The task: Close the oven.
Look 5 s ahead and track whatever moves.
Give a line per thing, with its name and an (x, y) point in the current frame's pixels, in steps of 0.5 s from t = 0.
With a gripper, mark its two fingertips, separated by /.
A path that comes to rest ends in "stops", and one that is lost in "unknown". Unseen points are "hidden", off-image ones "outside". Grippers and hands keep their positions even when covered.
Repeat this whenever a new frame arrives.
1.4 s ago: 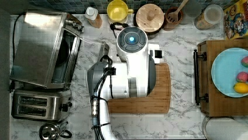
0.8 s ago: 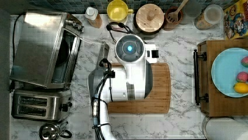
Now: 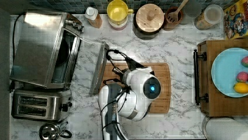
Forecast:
glass toaster oven door: (88, 66) (88, 66) (88, 66) (88, 66) (88, 66) (88, 66) (87, 65) (87, 65) (85, 64) (81, 63) (75, 61)
gripper: (122, 73)/(120, 71) (120, 78)/(118, 78) (116, 79)/(114, 79) (108, 80)/(105, 79) (106, 76)/(104, 76) (105, 72)/(102, 71) (105, 72)/(102, 71) (103, 71)/(100, 71) (98, 69)/(95, 69) (91, 67)/(87, 66) (76, 62)/(72, 62)

